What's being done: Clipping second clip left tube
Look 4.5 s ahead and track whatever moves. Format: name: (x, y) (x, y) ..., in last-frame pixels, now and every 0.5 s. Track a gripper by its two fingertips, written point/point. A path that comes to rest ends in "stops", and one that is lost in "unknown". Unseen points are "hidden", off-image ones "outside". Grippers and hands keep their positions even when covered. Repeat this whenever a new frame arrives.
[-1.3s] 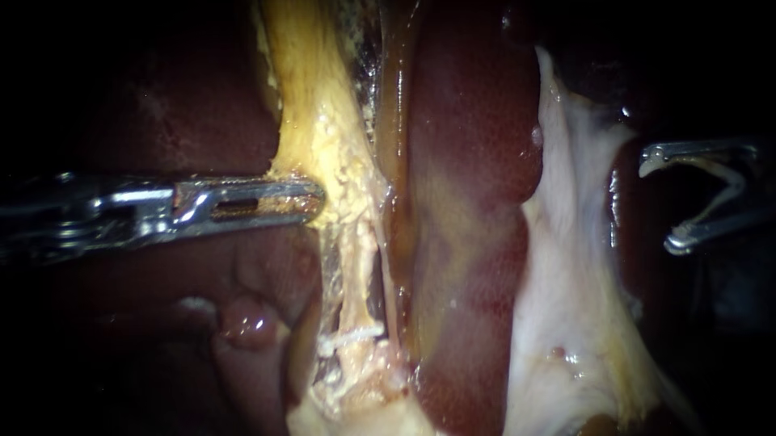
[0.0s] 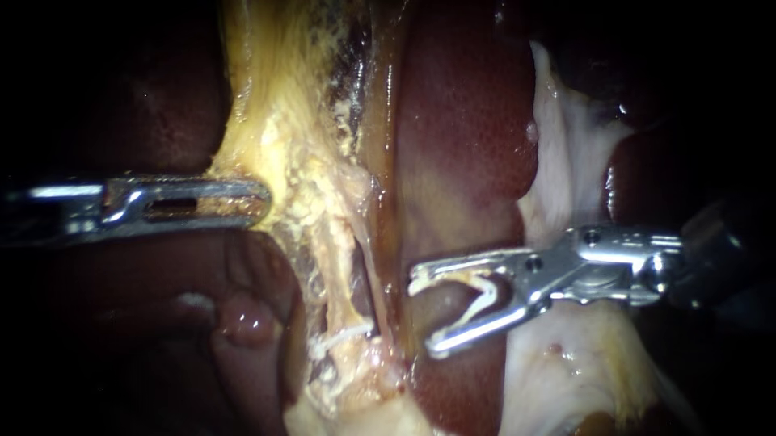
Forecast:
white surgical clip: (458, 303) (425, 306) (392, 308) (367, 310) (361, 309) (371, 301) (355, 316) (343, 333) (334, 344) (327, 346)
white surgical clip: (341, 339) (337, 338) (333, 337) (328, 337) (323, 337) (330, 338) (327, 345) (327, 351) (328, 358) (326, 362)
right gripper: (410, 275)/(429, 351) (381, 279)/(396, 351) (353, 283)/(363, 350) (333, 287)/(337, 351) (330, 285)/(329, 349) (340, 276)/(340, 340) (326, 293)/(322, 361) (312, 312)/(312, 379) (297, 327)/(306, 389) (287, 333)/(298, 392)

